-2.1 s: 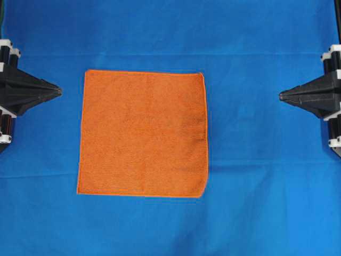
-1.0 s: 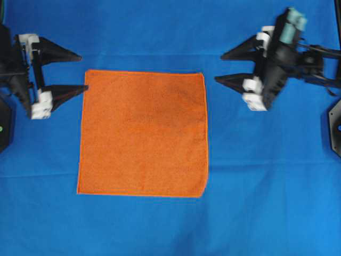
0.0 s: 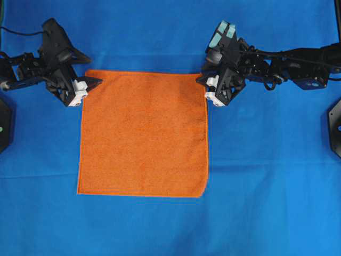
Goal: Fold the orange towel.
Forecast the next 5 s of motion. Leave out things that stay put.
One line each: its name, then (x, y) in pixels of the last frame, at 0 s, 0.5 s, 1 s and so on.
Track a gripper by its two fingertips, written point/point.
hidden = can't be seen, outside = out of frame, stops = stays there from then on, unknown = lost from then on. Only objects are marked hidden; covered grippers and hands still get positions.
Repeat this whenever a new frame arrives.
orange towel: (143, 134) (144, 132) (144, 130) (145, 131) (144, 144) (143, 157) (143, 160) stops
robot's left gripper: (92, 60)/(103, 82) (96, 72)/(97, 74) (96, 67)/(97, 69) (96, 78)/(96, 80) (91, 115)/(92, 117) (83, 168)/(83, 170) (86, 181)/(86, 183) (88, 177)/(86, 190) (94, 154)/(90, 186) (97, 125)/(98, 155) (92, 120)/(95, 147)
robot's right gripper: (195, 85)/(205, 65) (197, 77)/(200, 70) (196, 72)/(200, 64) (197, 74)/(201, 66) (195, 122)/(197, 113) (202, 165)/(202, 155) (203, 175)/(203, 165) (199, 185)/(199, 158) (196, 168)/(198, 136) (195, 147)/(200, 118) (195, 147)/(201, 119)

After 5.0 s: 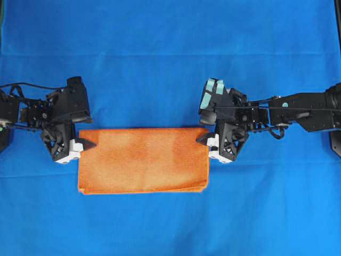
orange towel: (143, 161) (143, 161) (144, 156) (145, 141) (157, 116) (169, 93) (177, 95) (210, 99) (204, 103) (197, 104) (197, 102)
robot's left gripper: (92, 120)/(96, 147) (92, 132)/(92, 134) (91, 130)/(91, 132) (85, 126)/(86, 128) (105, 143)/(104, 145) (162, 157)/(162, 160) (179, 155)/(179, 158) (237, 160)/(237, 162) (221, 159)/(221, 162) (183, 156)/(183, 159) (186, 150)/(182, 173)
robot's right gripper: (195, 147)/(201, 119) (199, 143)/(200, 133) (200, 140)/(201, 131) (203, 129)/(204, 118) (202, 88)/(205, 78) (172, 34)/(176, 23) (170, 30)/(174, 19) (215, 31)/(219, 21) (202, 39)/(205, 29) (181, 40)/(184, 31) (179, 43)/(185, 25)

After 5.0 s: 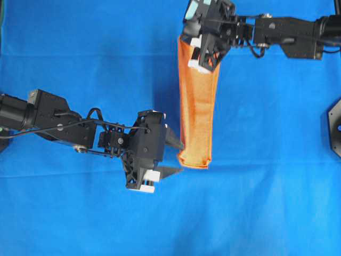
orange towel: (197, 102) (194, 100) (186, 106) (184, 107) (184, 107) (184, 107) (184, 107) (184, 107) (184, 106) (183, 101) (182, 96)
robot's left gripper: (186, 150)/(183, 171) (185, 140)/(180, 172) (161, 123)/(154, 160) (124, 85)/(122, 123) (106, 87)/(105, 122) (118, 78)/(118, 113) (151, 40)/(160, 69) (160, 35)/(171, 59) (165, 50)/(166, 51) (165, 49)/(165, 51) (161, 34)/(162, 36)
robot's right gripper: (179, 43)/(185, 26) (178, 45)/(189, 16) (200, 61)/(209, 27) (241, 106)/(245, 70) (246, 124)/(246, 89) (241, 109)/(244, 76) (217, 63)/(230, 36) (208, 67)/(221, 45) (210, 62)/(214, 54) (209, 62)/(213, 54) (209, 48)/(214, 40)

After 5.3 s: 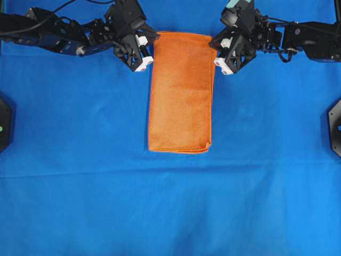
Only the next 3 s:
orange towel: (182, 93) (181, 100) (181, 114) (181, 123) stops
robot's left gripper: (160, 34)/(161, 36) (160, 43)/(161, 45) (157, 102)/(157, 105) (152, 135)/(152, 138) (155, 136)/(154, 143) (151, 123)/(149, 148) (113, 103)/(110, 131)
robot's right gripper: (209, 47)/(214, 39) (208, 56)/(212, 47) (208, 103)/(211, 94) (208, 135)/(210, 126) (204, 140)/(207, 126) (203, 140)/(210, 111) (239, 120)/(245, 86)

